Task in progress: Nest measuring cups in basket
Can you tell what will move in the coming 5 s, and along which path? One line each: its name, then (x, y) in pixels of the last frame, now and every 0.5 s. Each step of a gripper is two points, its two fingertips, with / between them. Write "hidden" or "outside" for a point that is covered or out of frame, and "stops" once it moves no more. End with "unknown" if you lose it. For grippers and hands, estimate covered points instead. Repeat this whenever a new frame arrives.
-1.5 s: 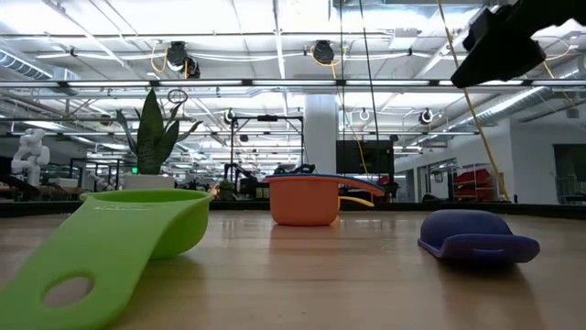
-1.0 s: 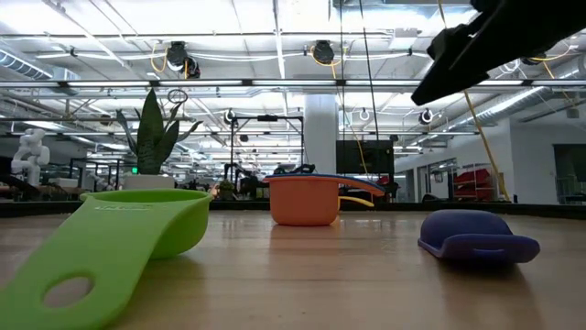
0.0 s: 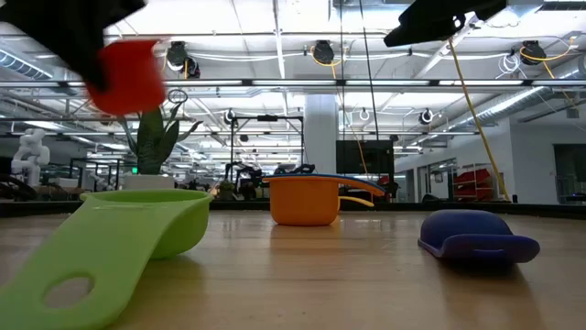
red measuring cup: (126, 73) (174, 69) (222, 65) (259, 54) (282, 78) (290, 87) (292, 86) (293, 83) (292, 79) (292, 76) (290, 86)
robot's left gripper: (117, 88)/(114, 88) (216, 79)/(216, 79) (246, 72)/(246, 72) (265, 57)/(266, 57) (296, 85)/(297, 85) (302, 87)/(303, 86) (303, 85)/(303, 85) (305, 82)/(306, 82) (305, 83)/(307, 81) (303, 77)/(310, 68) (297, 42)/(306, 23)
robot's right gripper: (401, 27)/(390, 43) (376, 3)/(380, 24) (356, 13)/(367, 29) outside/(353, 13) (347, 15)/(357, 25) (338, 51)/(349, 50) (331, 44)/(343, 43) (333, 44)/(341, 43) (334, 43)/(340, 43) (334, 41)/(340, 41) (340, 35)/(345, 36)

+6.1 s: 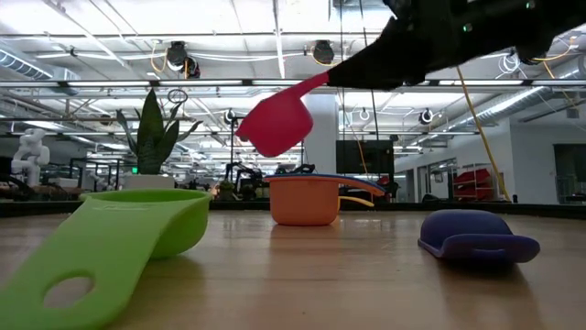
red measuring cup: (283, 117) (291, 122) (297, 132) (302, 145) (308, 158) (310, 167) (313, 186) stops
robot's right gripper: (336, 80)/(335, 84) (343, 92)/(341, 97) (346, 98)/(341, 103) (352, 115)/(347, 118) (354, 124)/(349, 128) (354, 127)/(349, 132) (355, 137)/(351, 142) (350, 140)/(344, 146) (354, 149)/(346, 155) (360, 159)/(350, 165) (361, 176)/(353, 178)

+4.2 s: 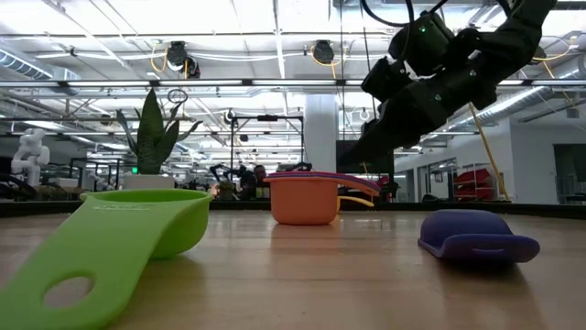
robot's left gripper: outside outside outside outside outside outside outside outside (181, 34)/(176, 18) (141, 105)/(129, 100) (116, 162)/(103, 168)
robot's right gripper: (354, 150)/(346, 157) (357, 170)/(350, 173) (366, 185)/(357, 186) (368, 189)/(361, 189) (368, 189)/(362, 188) (374, 169)/(366, 170) (409, 111)/(401, 119) (427, 54)/(411, 72) (427, 54)/(411, 72) (425, 56)/(410, 73) (427, 61)/(413, 77)

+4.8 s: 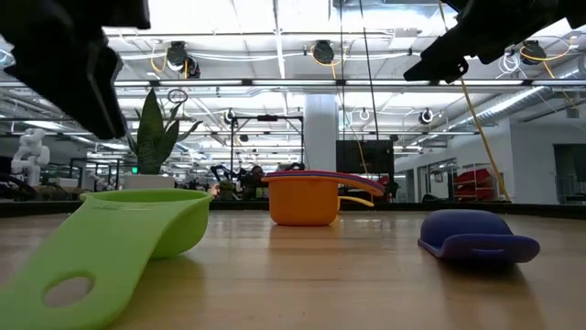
teal measuring cup: hidden hidden hidden hidden hidden hidden (207, 142) (256, 68) (263, 58) (265, 58) (312, 27)
robot's left gripper: (122, 139)/(110, 143) (108, 192)/(88, 203) (106, 213)/(85, 230) (126, 210)/(108, 228) (122, 223)/(110, 236) (143, 190)/(142, 192) (209, 98)/(209, 98) (253, 5)/(253, 4) outside outside outside
robot's right gripper: (425, 56)/(410, 73) (428, 62)/(414, 79) (430, 65)/(415, 81) (430, 65)/(415, 81) (430, 65)/(415, 81) (422, 52)/(409, 70) (378, 8)/(367, 26) outside/(306, 7) (265, 22)/(272, 26) (264, 24)/(264, 24) (307, 4)/(307, 4)

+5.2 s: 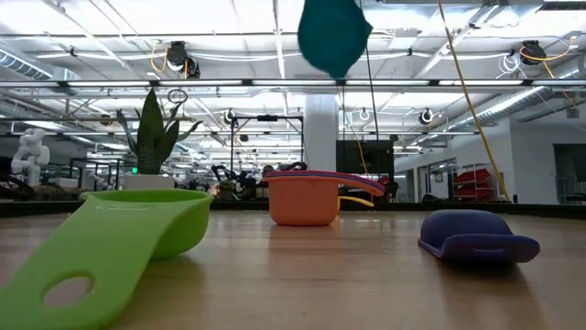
teal measuring cup: (331, 15) (346, 6) (354, 1) hidden hidden hidden hidden hidden hidden hidden hidden
robot's left gripper: outside (261, 10)/outside (314, 13)/outside outside outside outside outside outside outside outside outside

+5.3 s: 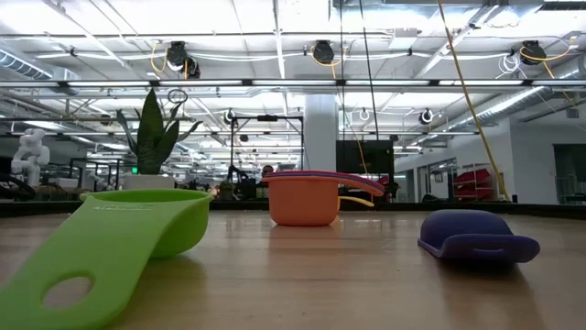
teal measuring cup: hidden hidden hidden hidden (317, 45) (321, 85) (307, 98) (306, 123) (313, 141) (318, 156) (319, 159)
robot's right gripper: outside outside outside outside (386, 20)/(386, 20) (384, 69)/(384, 70) (371, 70)/(371, 70) (368, 105)/(368, 105) (373, 115)/(373, 115) (373, 125)/(370, 133) (378, 146)/(374, 158)

